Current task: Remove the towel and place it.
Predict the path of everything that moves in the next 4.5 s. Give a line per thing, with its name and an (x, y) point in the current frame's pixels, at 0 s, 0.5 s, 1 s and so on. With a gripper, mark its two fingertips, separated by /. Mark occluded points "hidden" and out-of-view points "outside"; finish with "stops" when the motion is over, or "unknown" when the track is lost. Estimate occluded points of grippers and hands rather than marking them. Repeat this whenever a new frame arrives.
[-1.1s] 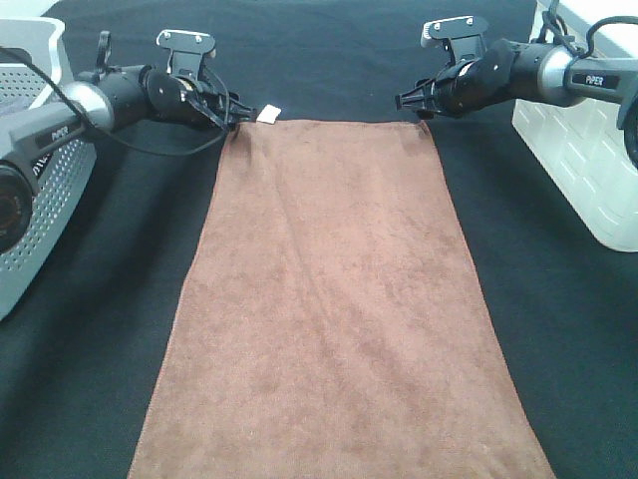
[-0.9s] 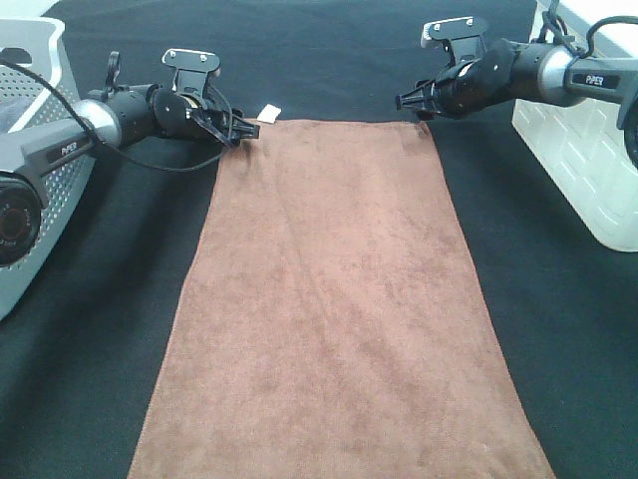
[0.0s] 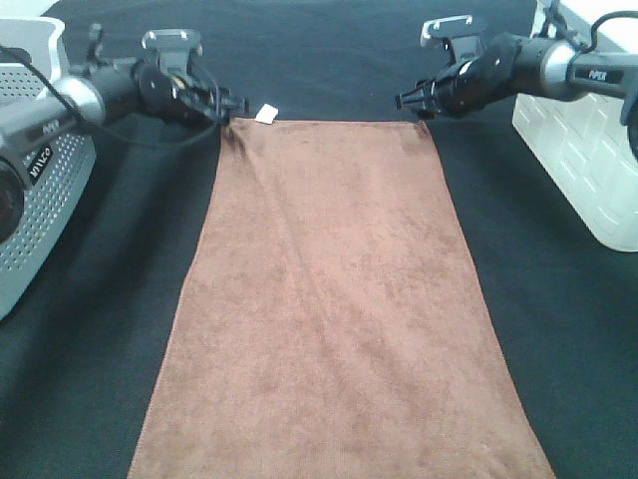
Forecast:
left gripper: (226, 119)/(237, 108) (224, 83)/(235, 71) outside outside outside outside outside outside outside outside
right gripper: (426, 119)/(415, 110) (429, 86)/(416, 79) outside outside outside outside outside outside outside outside

